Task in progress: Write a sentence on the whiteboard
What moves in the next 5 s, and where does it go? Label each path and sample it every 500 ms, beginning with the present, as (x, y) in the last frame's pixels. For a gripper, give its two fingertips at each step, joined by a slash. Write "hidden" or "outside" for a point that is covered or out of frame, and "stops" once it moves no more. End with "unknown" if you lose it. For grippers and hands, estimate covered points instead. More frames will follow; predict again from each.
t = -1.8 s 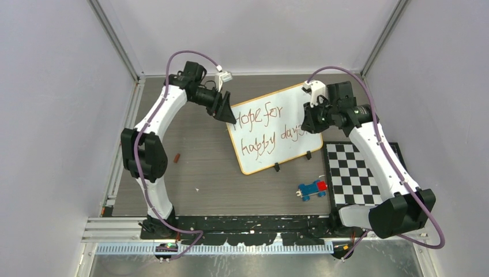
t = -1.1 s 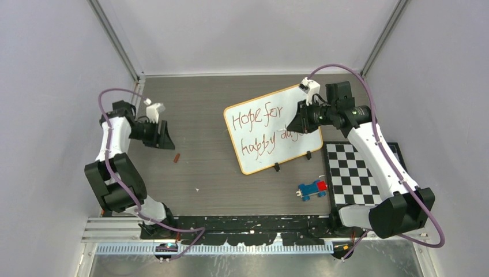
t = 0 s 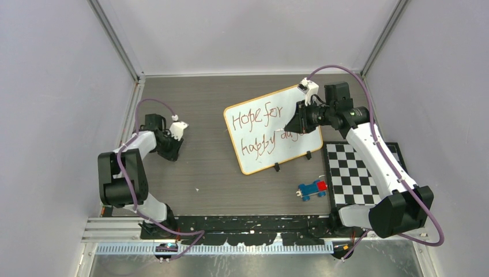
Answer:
white marker pen: (289, 129) (284, 126) (275, 133) (272, 136) (268, 140) (265, 143) (264, 144) (264, 144) (267, 144) (268, 136) (267, 122)
red marker cap: hidden (190, 131) (237, 144) (242, 147) (243, 147) (244, 148) (246, 150) (247, 150) (250, 149) (251, 141) (251, 123)
robot's left gripper: (174, 157)/(177, 159) (188, 134)/(189, 135) (236, 144)/(236, 145) (244, 148)/(244, 149) (243, 147)/(243, 148) (243, 148)/(243, 149) (243, 151)/(243, 151) (244, 151)/(244, 152) (250, 151)/(251, 152) (252, 142)/(253, 148) (238, 124)/(243, 136)
robot's right gripper: (286, 129)/(287, 128) (281, 127)/(282, 126) (273, 133)/(273, 133) (266, 138)/(267, 138) (265, 143)/(266, 143) (265, 143)/(266, 143) (265, 144)/(266, 143) (264, 146)/(264, 145) (261, 146)/(262, 146) (264, 140)/(264, 140) (268, 120)/(268, 120)

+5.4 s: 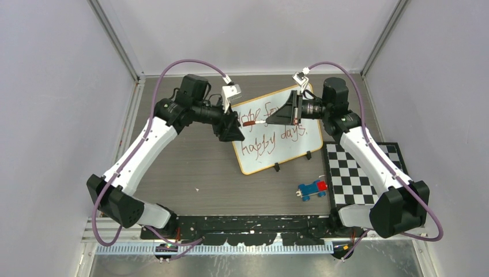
white marker pen: (265, 122) (264, 124) (264, 130) (264, 134) (263, 137) (260, 141) (262, 138) (264, 133) (263, 132) (262, 133) (237, 116)
red marker cap: (249, 123) (248, 127) (248, 133) (249, 137) (247, 141) (245, 145) (247, 141) (249, 136) hidden hidden hidden
robot's left gripper: (241, 126)/(245, 138) (247, 130)/(248, 136) (248, 137)/(249, 140) (249, 142)/(250, 145) (249, 147)/(249, 149) (245, 151)/(246, 154) (245, 152)/(245, 154) (245, 128)/(248, 142) (254, 133)/(256, 145) (257, 140)/(257, 143) (243, 130)/(244, 132)
robot's right gripper: (266, 121)/(267, 121) (264, 124)/(265, 124) (263, 130)/(263, 130) (260, 135)/(260, 135) (258, 138)/(259, 138) (255, 143)/(255, 143) (255, 143)/(255, 143) (262, 131)/(262, 131) (258, 134)/(258, 134) (257, 137)/(257, 137) (274, 109)/(279, 112)

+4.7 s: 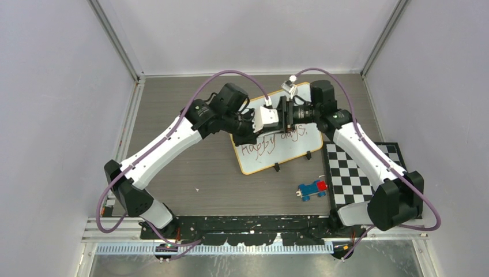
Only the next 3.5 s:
white marker pen: (264, 133) (211, 100) (190, 128) (192, 141) (195, 146) stops
red marker cap: hidden hidden (180, 142) (183, 152) (187, 157) stops
robot's left gripper: (256, 139)/(257, 142) (211, 110)/(213, 112) (187, 136)/(189, 137) (189, 150)/(190, 151) (188, 152)/(192, 154) (184, 151)/(195, 155) (169, 115)/(187, 119) (152, 118)/(170, 116)
robot's right gripper: (260, 129)/(264, 131) (282, 110)/(289, 113) (289, 123)/(298, 123) (290, 126)/(299, 127) (290, 127)/(299, 127) (291, 127)/(301, 128) (326, 104)/(342, 105) (344, 113)/(359, 118)

